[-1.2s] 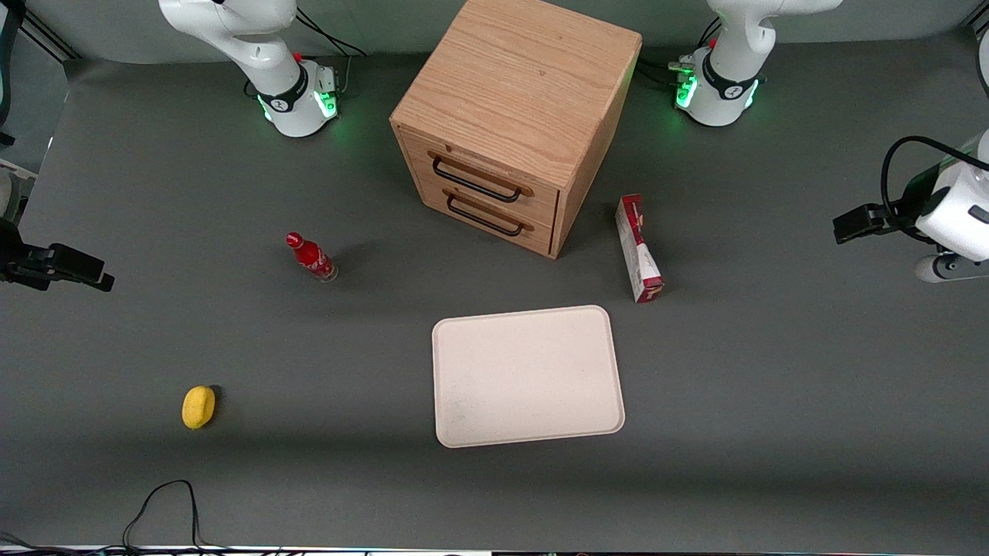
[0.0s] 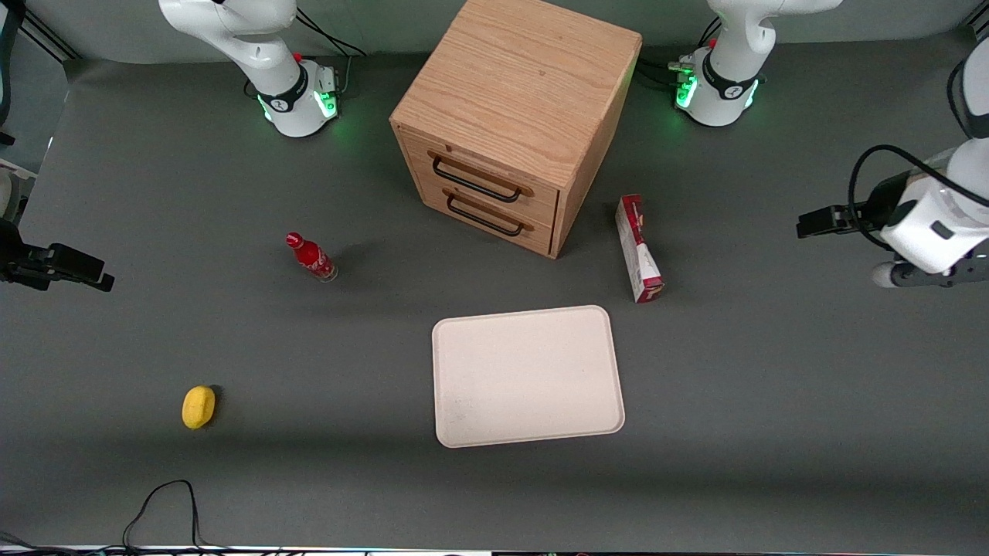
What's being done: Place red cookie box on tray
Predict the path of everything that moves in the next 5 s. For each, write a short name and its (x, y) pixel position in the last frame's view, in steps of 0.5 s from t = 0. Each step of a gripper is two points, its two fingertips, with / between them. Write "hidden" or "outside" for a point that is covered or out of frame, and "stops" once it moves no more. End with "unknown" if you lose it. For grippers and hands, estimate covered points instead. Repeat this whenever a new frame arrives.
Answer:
red cookie box: (640, 249) (640, 249) (640, 249) (640, 249) (640, 249) (640, 249) (638, 249) (705, 237) (780, 225) (803, 232) (711, 284)
gripper: (799, 231)/(858, 226) (705, 208)/(763, 203) (680, 216)/(733, 211) (636, 245)/(679, 241) (625, 255)/(665, 251) (625, 255)/(653, 252) (637, 256)/(639, 256) (660, 260)/(662, 260) (761, 242)/(763, 242) (836, 241)/(839, 241) (721, 307)/(724, 306)

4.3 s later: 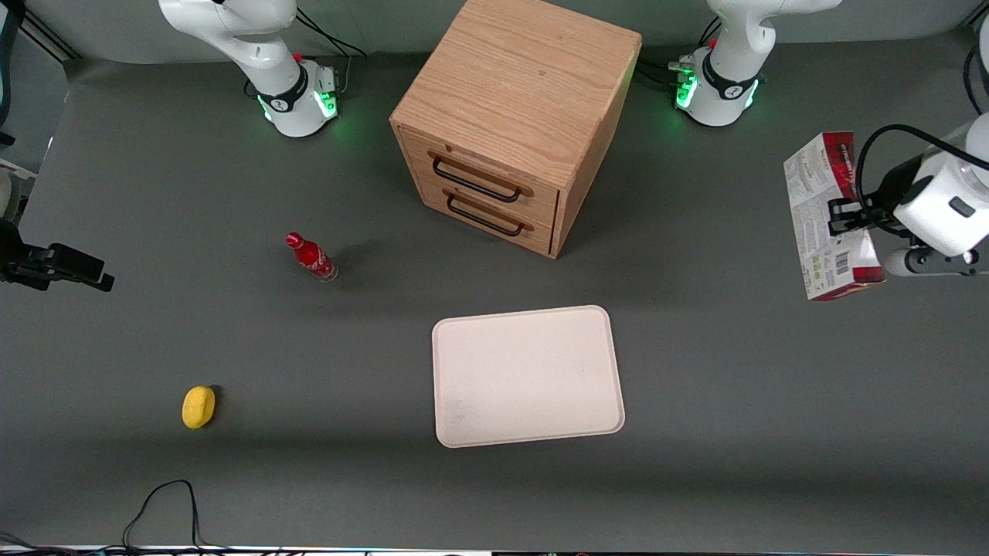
red cookie box: (831, 216) (740, 268) (648, 320) (602, 350) (594, 363) stops
gripper: (832, 230)/(835, 230) (783, 286)/(785, 285) (620, 345)/(622, 344) (605, 371)/(607, 370) (594, 379)/(596, 378) (590, 378)/(592, 378) (580, 382)/(612, 377) (602, 360)/(651, 352) (679, 283)/(734, 273) (797, 225)/(856, 217) (871, 202)/(934, 192)

